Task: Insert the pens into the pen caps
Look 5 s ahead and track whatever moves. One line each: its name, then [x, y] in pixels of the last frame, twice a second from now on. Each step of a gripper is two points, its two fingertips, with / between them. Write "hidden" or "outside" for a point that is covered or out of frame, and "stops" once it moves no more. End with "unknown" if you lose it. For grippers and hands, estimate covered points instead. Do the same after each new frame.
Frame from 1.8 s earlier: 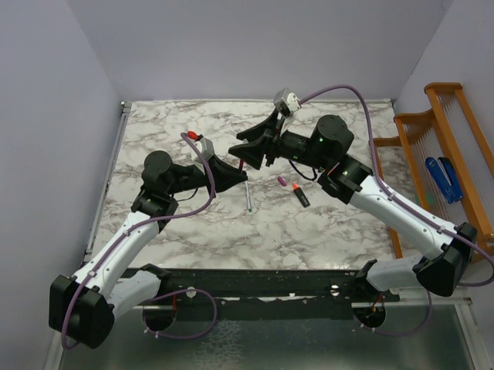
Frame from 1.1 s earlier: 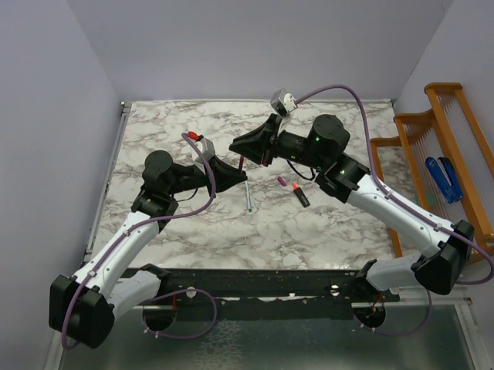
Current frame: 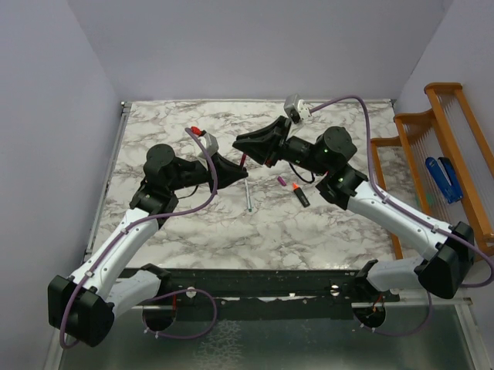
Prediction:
red pen with clear cap: [244, 157] [244, 157] [244, 157] [243, 158] [240, 160] [235, 160] [228, 156] [215, 178] [209, 195] stops
robot's left gripper: [247, 170]/[247, 170] [247, 169]/[247, 169] [247, 167]/[247, 167] [246, 168]/[246, 168] [243, 175]/[243, 175] [241, 172]/[241, 172] [235, 170]/[235, 170] [214, 188]/[214, 188] [208, 207]/[208, 207] [208, 205]/[208, 205] [202, 203]/[215, 203]
robot's right gripper: [233, 145]/[235, 142] [232, 146]/[233, 142] [231, 147]/[233, 143] [231, 147]/[233, 144] [227, 152]/[228, 148] [225, 164]/[231, 154] [251, 156]/[266, 135] [264, 169]/[283, 153] [268, 176]/[287, 161] [267, 177]/[287, 161] [247, 196]/[264, 191]

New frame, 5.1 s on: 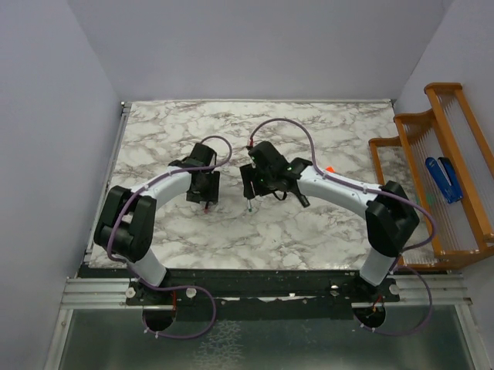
white pen: [248, 195] [248, 195] [248, 195] [252, 197] [246, 172] [239, 157] [239, 158] [239, 159] [238, 161] [225, 166] [222, 176]
robot's left gripper: [201, 201]/[215, 202] [195, 185]/[209, 183] [200, 183]/[214, 181] [202, 183]/[215, 182] [231, 197]/[238, 198] [241, 183]/[245, 186] [246, 180]/[248, 182] [248, 175]/[249, 177] [249, 175]/[249, 175] [233, 182]/[233, 182] [228, 193]/[228, 193]
robot's right gripper: [246, 193]/[261, 189] [242, 186]/[250, 183] [244, 188]/[251, 186] [247, 188]/[247, 188] [243, 157]/[243, 157] [238, 153]/[238, 153] [237, 151]/[238, 151] [237, 153]/[237, 153] [235, 152]/[243, 151] [284, 127]/[297, 124] [281, 181]/[287, 179]

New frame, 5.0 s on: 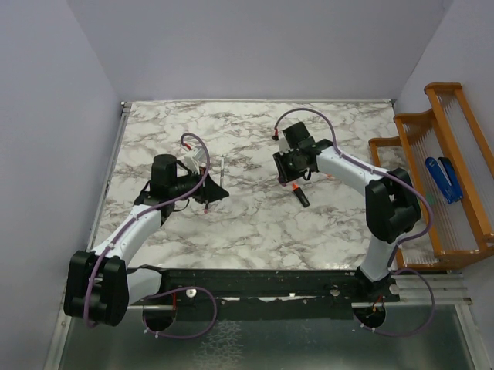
white pen: [222, 176] [222, 176] [222, 175] [222, 175] [231, 182] [238, 178] [241, 177] [241, 177] [243, 177] [240, 172] [238, 167]
purple pen cap: [282, 181] [282, 181] [282, 181] [282, 181] [272, 143] [251, 139] [240, 145] [239, 147] [241, 152] [241, 151] [239, 147]
robot's left gripper: [228, 193]/[228, 193] [228, 193]/[228, 193] [228, 193]/[228, 193] [228, 192]/[228, 192] [234, 196]/[234, 196] [246, 194]/[246, 194] [250, 196]/[250, 196] [250, 195]/[250, 195] [251, 192]/[251, 192] [251, 184]/[251, 184] [244, 179]/[244, 179]
robot's right gripper: [281, 181]/[287, 179] [280, 184]/[286, 181] [277, 180]/[283, 178] [278, 178]/[280, 177] [270, 140]/[272, 140] [248, 131]/[249, 130] [237, 138]/[238, 137] [236, 139]/[238, 138] [239, 145]/[240, 144] stops

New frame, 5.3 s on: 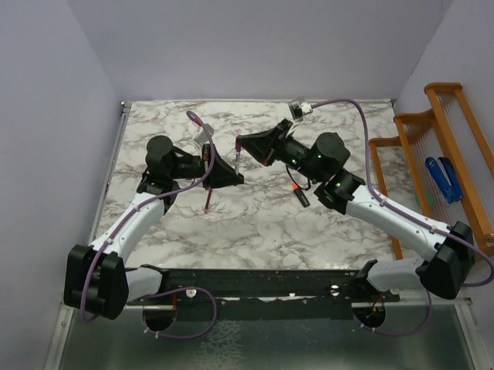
white pen: [237, 163] [235, 163] [228, 162] [224, 181] [223, 191] stops
purple pen cap: [238, 144] [237, 143] [227, 143] [226, 165] hidden hidden hidden hidden hidden hidden hidden
robot's left gripper: [244, 176]/[244, 176] [242, 176]/[242, 176] [236, 177]/[236, 177] [228, 192]/[228, 192] [219, 204]/[219, 204] [220, 204]/[220, 204] [218, 203]/[223, 204] [220, 197]/[229, 199] [226, 188]/[236, 191] [226, 188]/[236, 190] [227, 183]/[237, 185]
robot's right gripper: [236, 142]/[238, 141] [235, 142]/[237, 141] [231, 170]/[242, 163] [274, 160]/[290, 153] [294, 181]/[313, 179] [296, 181]/[314, 180] [298, 189]/[316, 187] [291, 192]/[302, 189] [292, 190]/[303, 188] stops

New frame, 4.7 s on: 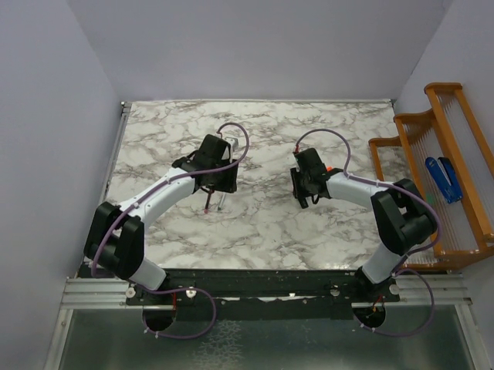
black highlighter with orange tip: [300, 196] [294, 184] [281, 169] [272, 169] [269, 170] [270, 168] [241, 167] [241, 170] [242, 173] stops
orange highlighter cap: [330, 171] hidden hidden hidden hidden hidden [330, 171] [330, 171] [330, 171] [330, 171] [293, 145]
robot's left gripper: [226, 187]/[236, 189] [233, 185]/[242, 188] [262, 194]/[269, 198] [268, 183]/[276, 188] [274, 176]/[281, 180] [276, 177]/[276, 177] [249, 177]/[249, 177] [247, 181]/[247, 181] stops
robot's right gripper: [296, 192]/[303, 191] [289, 175]/[295, 174] [277, 163]/[283, 163] [267, 164]/[273, 163] [264, 164]/[270, 163] [264, 163]/[275, 161] [330, 136]/[344, 138] [323, 171]/[332, 168] [326, 171]/[336, 168] [326, 170]/[331, 168] [314, 157]/[320, 156]

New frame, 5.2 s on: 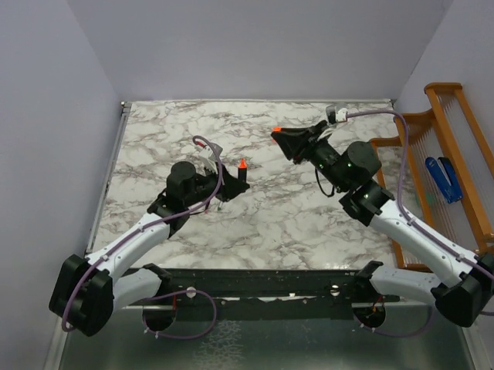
black highlighter with orange tip: [242, 174] [242, 165] [242, 164] [242, 163] [242, 163] [238, 159] [235, 155] [231, 150] [236, 159] [242, 169] [246, 177]
orange highlighter cap: [276, 133] [249, 144] [248, 142] [245, 141] [242, 140] [239, 140] [235, 139] [232, 138] [238, 146] [244, 157] [249, 166]
robot's left gripper: [248, 184]/[249, 184] [250, 175]/[250, 175] [250, 173]/[251, 173] [250, 171]/[251, 171] [249, 171]/[249, 171] [246, 167]/[247, 167] [245, 168]/[245, 168] [236, 159]/[236, 159] [237, 157]/[237, 157] [240, 169]/[240, 169] [251, 189]/[251, 189]
robot's right gripper: [275, 131]/[280, 129] [248, 141]/[253, 140] [245, 138]/[250, 137] [243, 137]/[248, 136] [239, 137]/[244, 135] [240, 143]/[245, 141] [239, 146]/[245, 144] [231, 165]/[232, 165] [228, 171]/[233, 169] [266, 155]/[272, 151] [251, 160]/[252, 155]

